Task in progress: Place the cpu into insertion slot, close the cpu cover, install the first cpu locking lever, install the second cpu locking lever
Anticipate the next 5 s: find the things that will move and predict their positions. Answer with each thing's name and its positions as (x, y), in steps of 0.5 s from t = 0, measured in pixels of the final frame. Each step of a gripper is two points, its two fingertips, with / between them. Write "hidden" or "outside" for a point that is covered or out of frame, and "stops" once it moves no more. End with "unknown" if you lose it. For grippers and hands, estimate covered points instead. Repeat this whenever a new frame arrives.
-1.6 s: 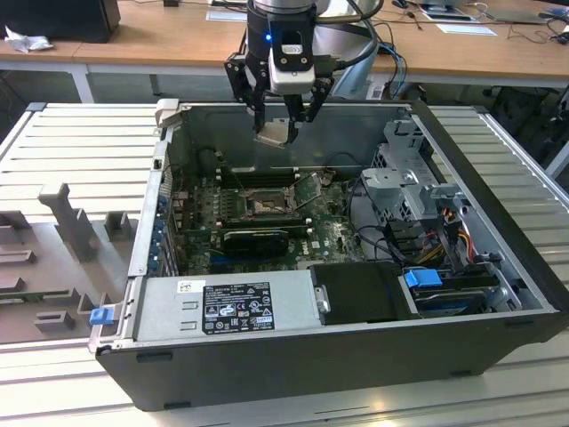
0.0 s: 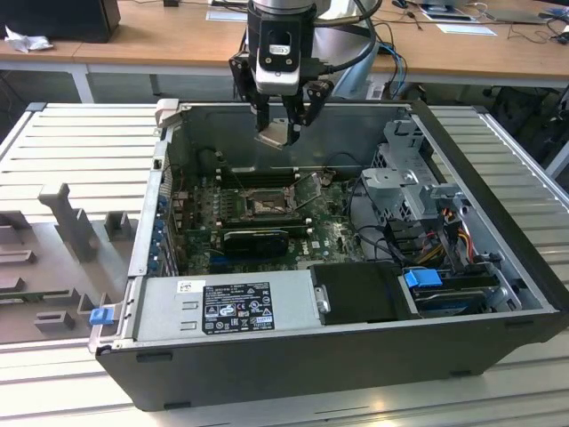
silver CPU chip: (274, 135) (275, 137) (276, 138) (276, 139) (276, 140) (277, 142) (277, 143) (278, 146) (279, 149) (279, 152) (280, 156)
gripper: (290, 142)/(265, 131) (290, 143)/(266, 131) (290, 145)/(267, 133) (290, 146)/(267, 134) (290, 149)/(270, 134) (290, 150)/(272, 135) (289, 152)/(274, 136) (288, 154)/(275, 137) (287, 156)/(278, 138) (286, 160)/(280, 141) (284, 168)/(280, 150)

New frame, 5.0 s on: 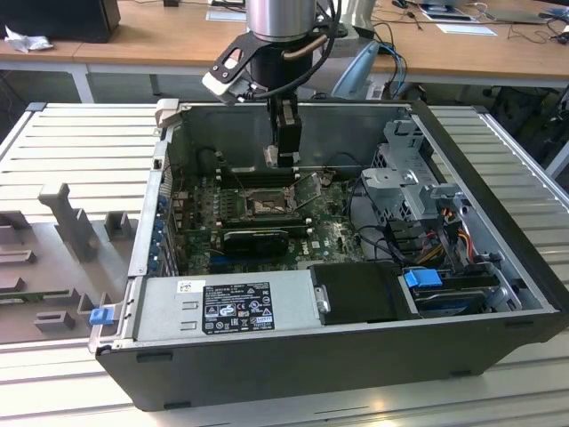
silver CPU chip: (280, 156) (280, 163) (279, 169) (277, 175) (276, 181) (274, 186) (272, 190) (270, 194) (269, 195) stops
gripper: (284, 168)/(280, 150) (283, 175)/(279, 156) (283, 180)/(279, 161) (283, 185)/(279, 166) (280, 191)/(278, 172) (277, 195)/(274, 177) (275, 201)/(272, 182) (273, 203)/(270, 185) (271, 203)/(268, 186) (270, 206)/(268, 188) (270, 209)/(268, 191)

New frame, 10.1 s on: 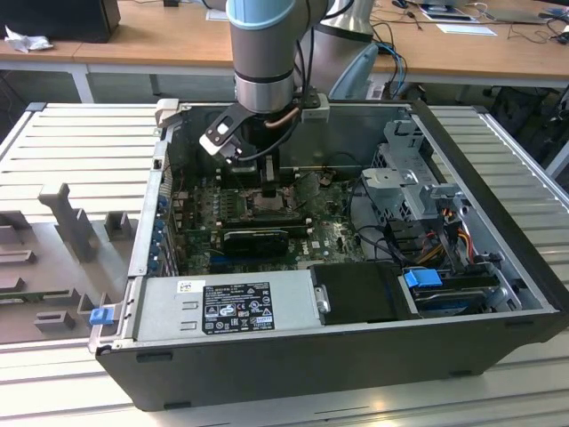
gripper: (269, 197)/(269, 196) (269, 195)/(269, 195) (269, 193)/(269, 193) (275, 194)/(274, 193) (277, 192)/(276, 192) (279, 189)/(279, 189) (282, 185)/(282, 185) (286, 183)/(286, 183) (291, 180)/(291, 180) (303, 180)/(303, 180) (316, 180)/(316, 180)

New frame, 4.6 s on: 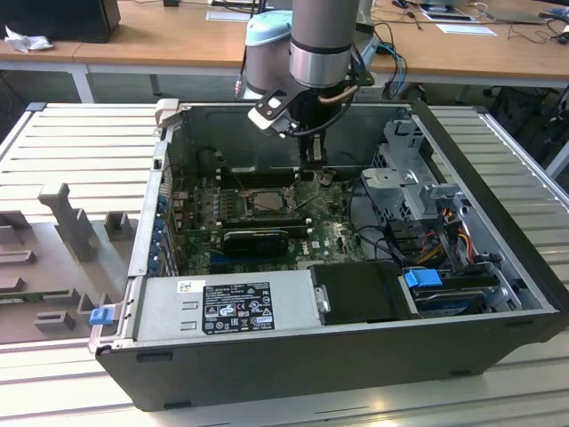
metal CPU socket cover: (305, 190) (305, 190) (305, 190) (305, 190) (304, 190) (300, 188) (293, 186) (282, 191) (269, 200) stops
gripper: (306, 180)/(306, 180) (318, 180)/(318, 180) (323, 180)/(323, 180) (330, 181)/(330, 181) (325, 184)/(325, 183) (320, 184)/(320, 184) (314, 184)/(314, 184) (302, 184)/(301, 184) (288, 187)/(288, 186) (279, 192)/(279, 191) (271, 191)/(271, 191)

